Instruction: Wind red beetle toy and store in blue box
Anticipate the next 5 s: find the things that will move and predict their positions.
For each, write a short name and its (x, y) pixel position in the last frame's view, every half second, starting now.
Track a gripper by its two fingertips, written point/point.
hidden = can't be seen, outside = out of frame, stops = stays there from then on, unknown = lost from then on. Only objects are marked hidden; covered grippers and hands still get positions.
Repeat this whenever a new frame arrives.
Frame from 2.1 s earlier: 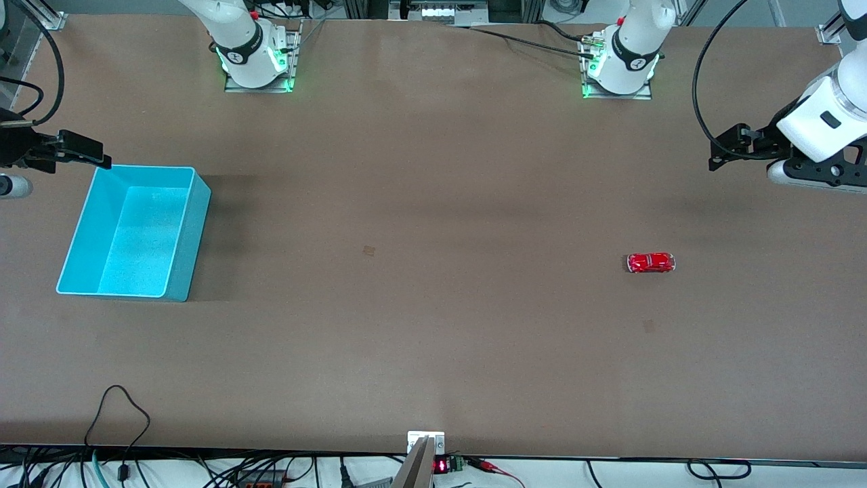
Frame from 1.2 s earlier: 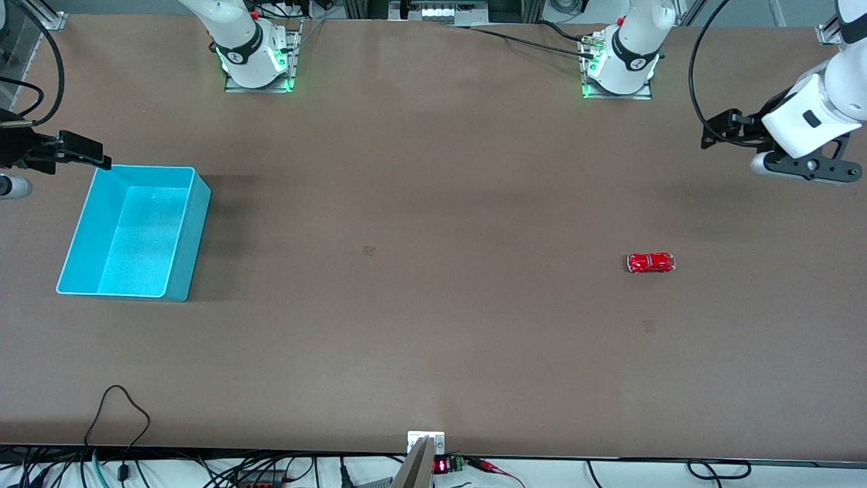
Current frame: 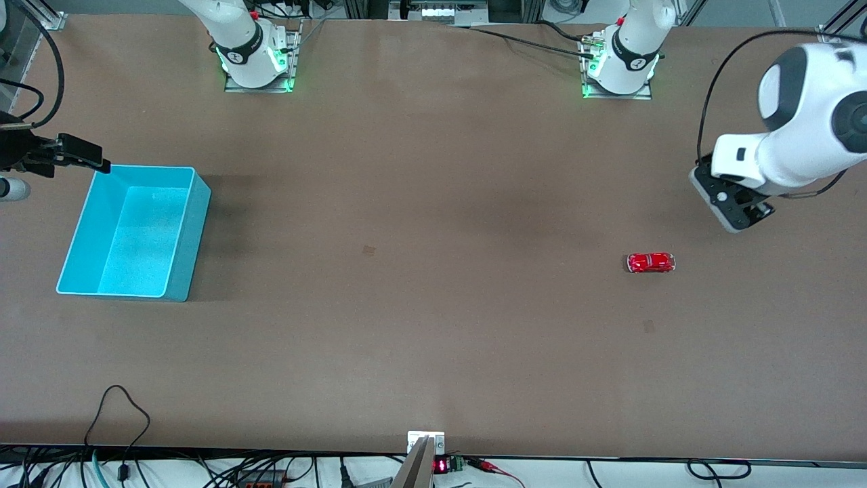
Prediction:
red beetle toy car: (650, 263) (650, 263) (650, 263) (653, 263) (656, 264) (660, 264) (685, 263) (646, 266) (546, 272) (444, 277) (332, 282)
robot's left gripper: (699, 180)/(725, 216) (673, 240)/(685, 276) (660, 249)/(668, 281) (655, 253)/(660, 276) (654, 255)/(657, 270) (663, 254)/(666, 270) (701, 253)/(704, 269) (699, 248)/(704, 274) (716, 239)/(721, 277) (735, 237)/(743, 278) (728, 238)/(737, 280)

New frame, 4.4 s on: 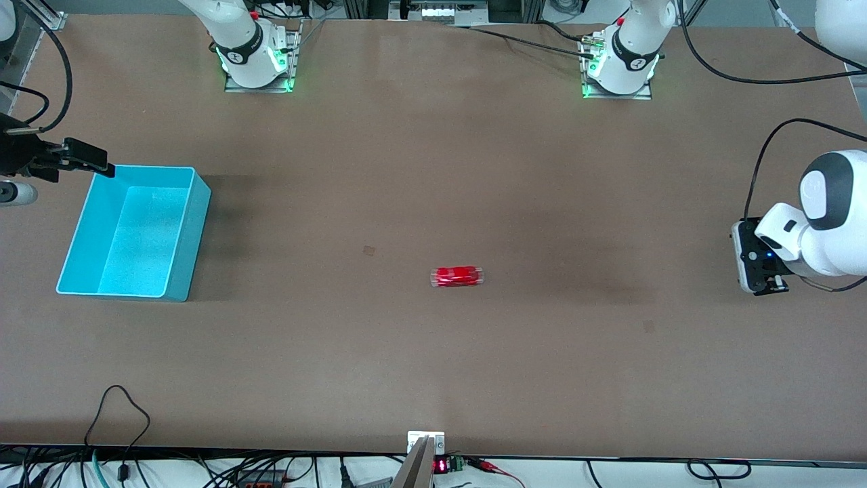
red beetle toy car: (457, 277) (345, 281) (235, 286) (219, 287) stops
robot's left gripper: (734, 237)/(741, 278) (729, 238)/(737, 280) (732, 241)/(745, 284) (731, 231)/(756, 273) (748, 211)/(786, 247) (746, 198)/(797, 220) (743, 192)/(799, 194) (736, 173)/(791, 175) stops
robot's right gripper: (59, 177)/(110, 172) (59, 177)/(110, 172) (58, 177)/(109, 172) (58, 176)/(109, 172) (63, 180)/(113, 177) (107, 216)/(150, 206) (160, 270)/(194, 245) (197, 289)/(216, 255) (201, 295)/(209, 260) (209, 296)/(216, 266) (213, 292)/(218, 276)

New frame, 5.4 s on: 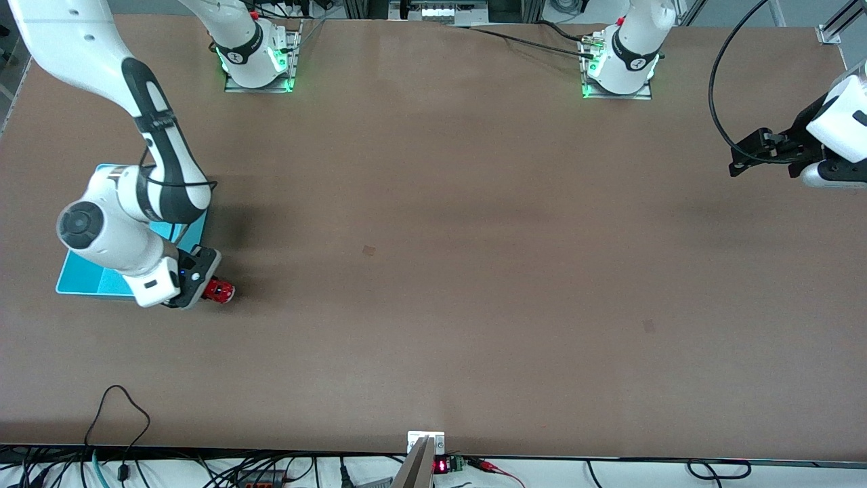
red beetle toy car: (211, 287) (142, 260) (119, 229) (137, 216) (150, 210) (155, 211) stops
robot's right gripper: (202, 296)/(211, 280) (129, 268)/(146, 256) (109, 225)/(126, 221) (131, 215)/(147, 213) (143, 206)/(158, 205) (148, 211)/(163, 210) (149, 210)/(164, 211) (149, 210)/(165, 211) (138, 213)/(168, 216) (85, 231)/(125, 230) (49, 208)/(100, 203)

